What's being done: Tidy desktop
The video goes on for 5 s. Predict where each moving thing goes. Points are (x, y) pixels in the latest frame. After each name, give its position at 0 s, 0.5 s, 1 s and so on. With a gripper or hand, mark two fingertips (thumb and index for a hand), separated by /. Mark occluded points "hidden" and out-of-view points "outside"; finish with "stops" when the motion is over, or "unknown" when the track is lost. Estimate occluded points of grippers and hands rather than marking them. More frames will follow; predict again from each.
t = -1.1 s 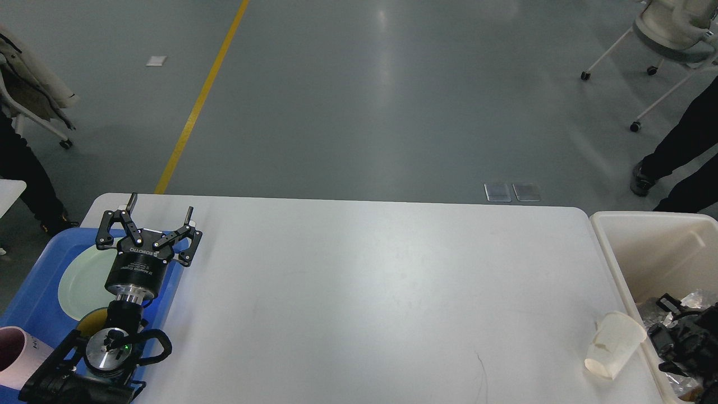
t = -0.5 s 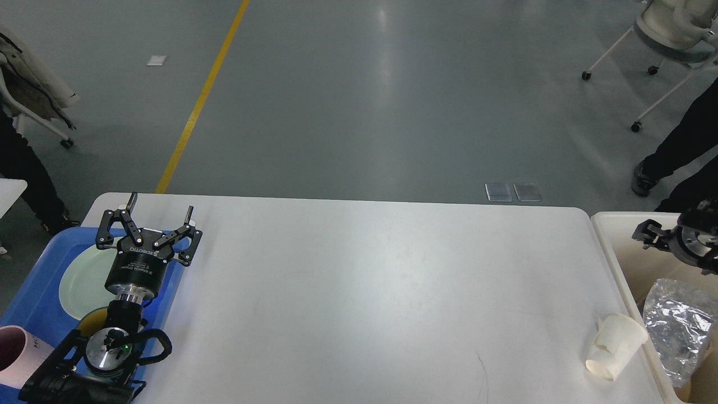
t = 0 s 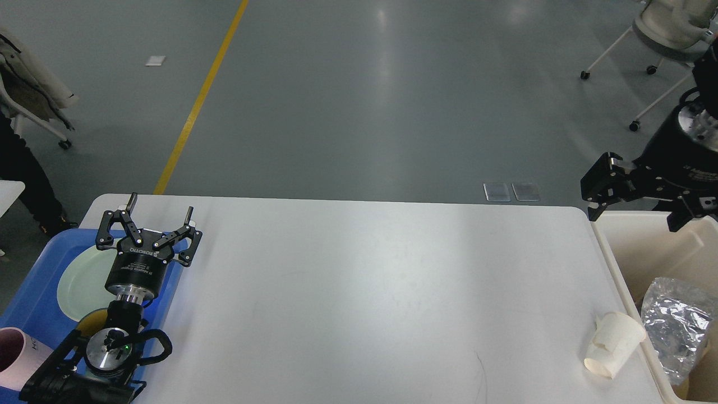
white paper cup: (614, 345) (614, 345) (614, 345) (614, 345) (611, 345) (607, 345) (603, 345) (610, 310) (621, 267) (677, 276) (703, 326)
hand on the left: outside outside outside outside outside outside (53, 48)/(51, 56) (59, 67)/(62, 76) (59, 95)/(60, 109) (36, 102)/(30, 114) (15, 105)/(7, 115)
robot's right gripper: (591, 205)/(659, 216) (582, 241)/(660, 248) (613, 275)/(676, 299) (598, 318)/(648, 345) (590, 321)/(637, 348) (603, 328)/(623, 340) (609, 335)/(609, 335) (608, 299)/(608, 299) (612, 251)/(612, 251) (692, 243)/(692, 243) outside

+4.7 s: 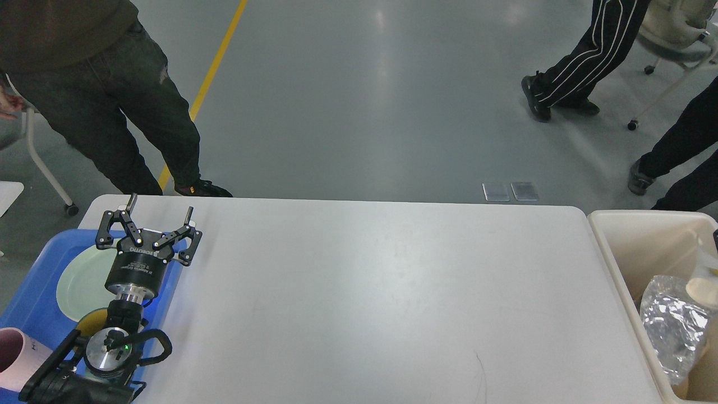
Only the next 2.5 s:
white paper cup: (707, 281) (700, 345) (690, 371) (679, 371) stops
hand on the left: (25, 105)/(16, 118) (12, 105)/(5, 114) outside (37, 105)/(30, 117) (57, 117)/(53, 130) (101, 130)/(102, 144)
robot's right gripper: outside (717, 335)/(717, 335) (692, 330)/outside (688, 327)/outside (688, 242)/(686, 286) (600, 153)/(562, 186)

